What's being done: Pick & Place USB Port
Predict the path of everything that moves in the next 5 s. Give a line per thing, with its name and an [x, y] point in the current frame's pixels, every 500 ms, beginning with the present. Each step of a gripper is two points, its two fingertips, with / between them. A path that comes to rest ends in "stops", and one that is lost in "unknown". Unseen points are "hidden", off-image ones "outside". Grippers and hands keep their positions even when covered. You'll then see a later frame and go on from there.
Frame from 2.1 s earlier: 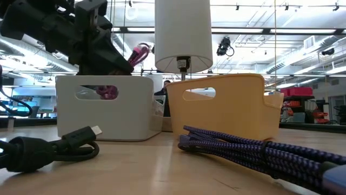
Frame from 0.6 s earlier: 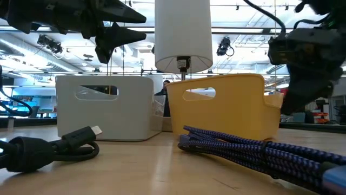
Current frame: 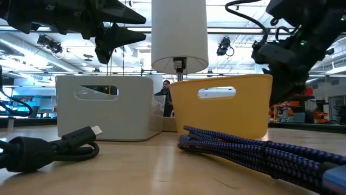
black USB cable: [34, 152] [34, 152] [34, 152] [34, 152] [34, 152] [32, 152] [27, 154] [22, 155] [21, 160] [65, 68] hidden
yellow plastic bin: [221, 108] [234, 110] [227, 109] stops
robot's left gripper: [146, 36]/[145, 21] [146, 37]/[145, 21] [123, 4]/outside [81, 53]/[71, 20] [39, 81]/[21, 51] outside outside outside outside outside outside
robot's right gripper: [256, 108]/[258, 109] [248, 105]/[249, 106] [246, 91]/[247, 93] [246, 66]/[247, 68] stops

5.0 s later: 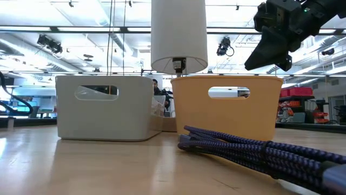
black USB cable: hidden hidden hidden hidden hidden hidden hidden hidden [229, 57] [228, 66] [226, 77]
robot's left gripper: outside outside outside outside outside outside outside outside [168, 20]/[168, 19] [154, 31]/[154, 30] [154, 33]/[154, 32]
robot's right gripper: [246, 66]/[247, 68] [230, 16]/[229, 20] outside outside outside outside outside [207, 20]/[207, 22] [215, 44]/[216, 46] [209, 62]/[209, 64] [205, 56]/[205, 74]

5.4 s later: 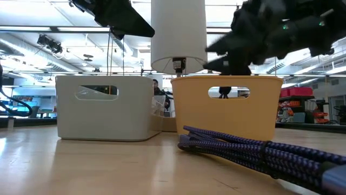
purple braided USB cable: [270, 158] [270, 158] [270, 158] [270, 158] [270, 158] [270, 158] [244, 161] hidden hidden hidden hidden
robot's left gripper: [154, 34]/[153, 33] [153, 35]/[153, 33] [153, 35]/[153, 34] [153, 36]/[152, 35] [152, 37]/[152, 36] [152, 37]/[152, 36] [152, 38]/[151, 36] [151, 39]/[150, 38] [155, 32]/[155, 30] outside outside
robot's right gripper: [205, 51]/[203, 67] [219, 2]/[215, 19] outside [325, 27]/[307, 72] [301, 96]/[292, 125] [275, 130]/[272, 153] [270, 174]/[261, 187] [278, 166]/[277, 167] outside outside outside

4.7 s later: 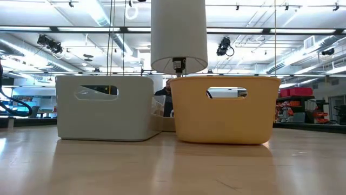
purple braided USB cable: hidden hidden hidden [173, 1] [153, 17] [122, 42] [104, 61] [107, 72] [112, 75] [108, 90] [104, 103]
robot's left gripper: outside outside outside outside outside [134, 38]/[134, 36] [121, 58]/[121, 56] [119, 66]/[121, 60] [131, 67]/[135, 61] [140, 58]/[144, 50] [143, 58]/[147, 50]

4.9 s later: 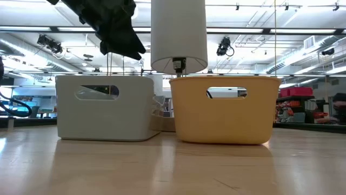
robot's left gripper: [141, 58]/[145, 52] [136, 67]/[140, 66] [132, 46]/[136, 45] [113, 35]/[113, 30] [107, 48]/[104, 43] [106, 45]/[102, 39] [106, 51]/[103, 45] [104, 43]/[101, 37] [92, 15]/[87, 5] [86, 6]/outside [86, 6]/outside
robot's right gripper: outside outside [235, 26]/[236, 28] [266, 9]/[265, 13] [282, 26]/[280, 30] [293, 19]/[287, 24] [294, 28]/[288, 33] [294, 28]/[288, 33] [288, 31]/[283, 36] [273, 42]/[270, 46] [268, 46]/[267, 49]

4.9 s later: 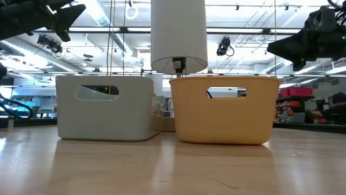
robot's left gripper: [86, 6]/outside [86, 7]/outside [87, 9]/outside [89, 15]/[87, 6] stops
robot's right gripper: [268, 47]/[267, 50] [267, 45]/[266, 48] [266, 48]/[265, 51] [278, 52]/[274, 54] stops

